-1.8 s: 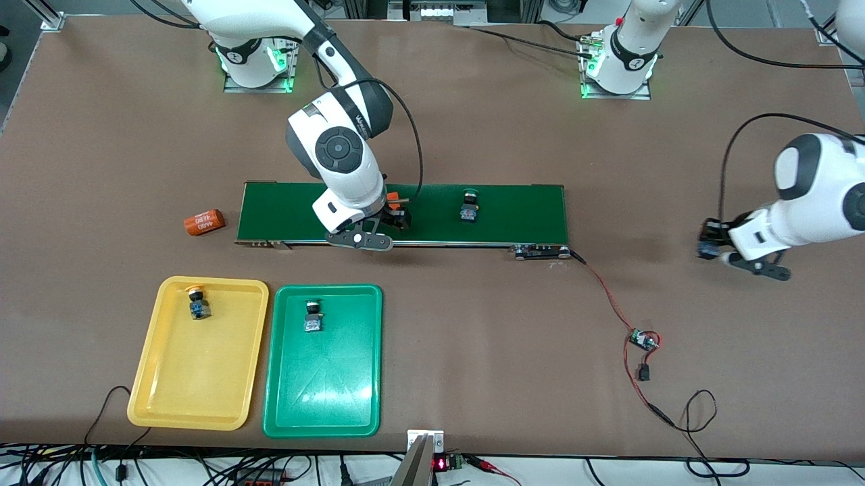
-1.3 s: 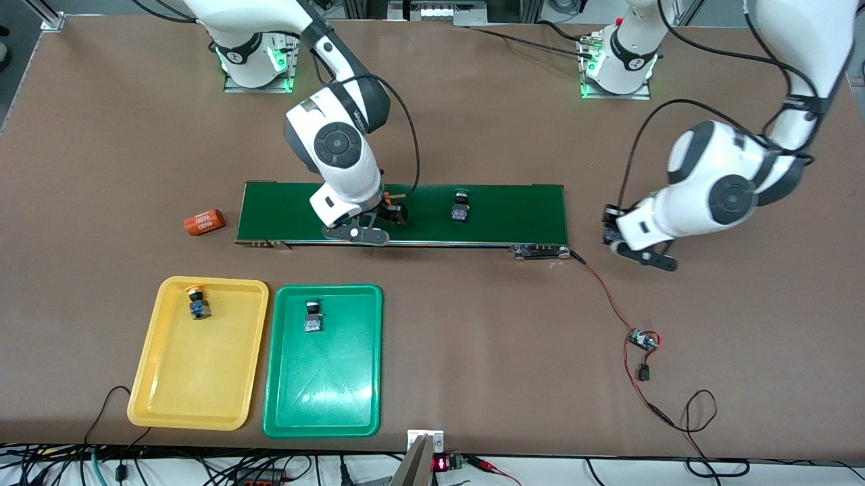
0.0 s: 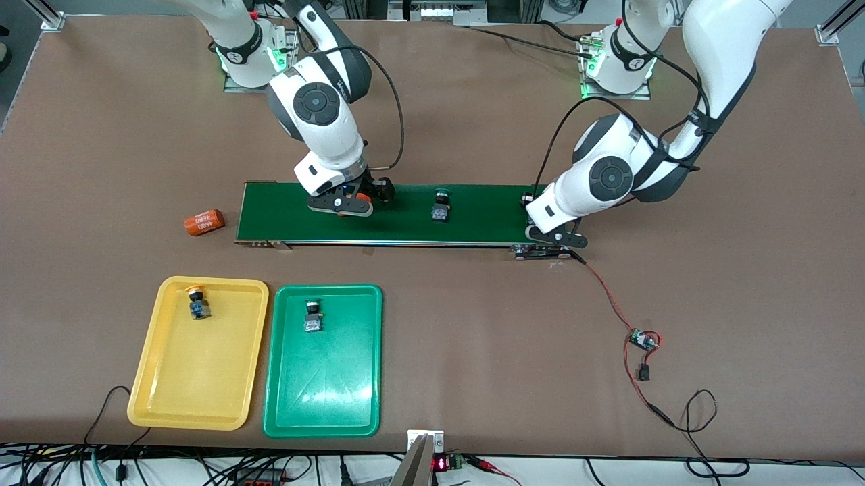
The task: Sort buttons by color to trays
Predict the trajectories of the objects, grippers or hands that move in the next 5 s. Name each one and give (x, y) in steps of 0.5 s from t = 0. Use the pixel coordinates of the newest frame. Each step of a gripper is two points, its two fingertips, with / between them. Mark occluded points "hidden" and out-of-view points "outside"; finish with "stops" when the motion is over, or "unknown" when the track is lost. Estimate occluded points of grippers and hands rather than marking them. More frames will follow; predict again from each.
green-capped push button: (441, 207) (433, 207) (425, 207) (416, 207) (408, 207) (401, 207) (393, 207) hidden hidden hidden hidden
yellow-capped push button: (528, 208) (525, 212) (517, 211) (510, 211) (502, 211) (494, 211) (486, 211) (477, 211) (469, 211) (461, 211) (453, 211)
orange cylinder: (354, 203) hidden hidden hidden (321, 204) (313, 204) (305, 203) (296, 203) (288, 203) (280, 203) (274, 201)
robot's left gripper: (528, 208)/(543, 212) (520, 207)/(556, 214) (595, 233)/(638, 231) (712, 237)/(761, 233) (757, 215)/(807, 212) (738, 222)/(788, 219) (738, 220)/(788, 218) (734, 220)/(787, 219) (749, 218)/(803, 216) (751, 208)/(805, 207) (757, 208)/(811, 206)
robot's right gripper: (344, 199)/(382, 204) (348, 203)/(384, 207) (351, 204)/(387, 210) (353, 204)/(389, 209) (354, 205)/(389, 211) (359, 207)/(394, 212) (361, 206)/(396, 211) (367, 202)/(401, 207) (378, 205)/(392, 207) (363, 218)/(379, 220) (305, 265)/(322, 265)

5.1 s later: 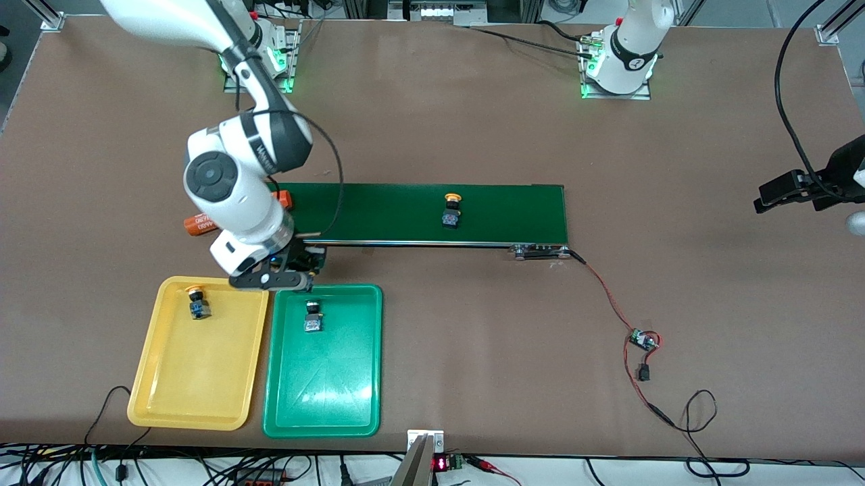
yellow-capped push button: (451, 211) (444, 211) (435, 210) (426, 209) (417, 209) (408, 209) (399, 209) (390, 209) (382, 210) (373, 211) hidden
orange cylinder: (273, 201) hidden hidden (243, 204) (229, 212) hidden hidden (236, 255) stops
robot's right gripper: (297, 272)/(314, 272) (290, 307)/(306, 306) (318, 321)/(334, 320) (336, 320)/(352, 318) (328, 322)/(353, 319) (316, 316)/(353, 312) (293, 276)/(332, 275) (316, 222)/(354, 226) (334, 201)/(370, 204) (338, 203)/(375, 205) (346, 213)/(380, 215)

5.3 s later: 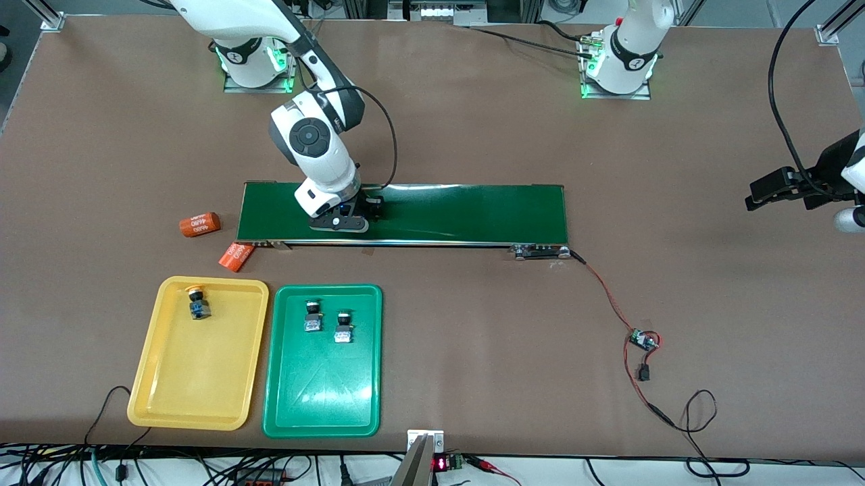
yellow-capped push button: hidden hidden (293, 239) (261, 275) (235, 308) (238, 314) stops
robot's right gripper: (348, 217)/(375, 218) (339, 225)/(355, 226) (270, 256)/(287, 255) (234, 290)/(251, 289) (228, 316)/(244, 314) (233, 323)/(249, 322) (219, 325)/(253, 321) (185, 303)/(225, 300) (139, 248)/(186, 245) (82, 184)/(136, 185) (92, 162)/(144, 162)

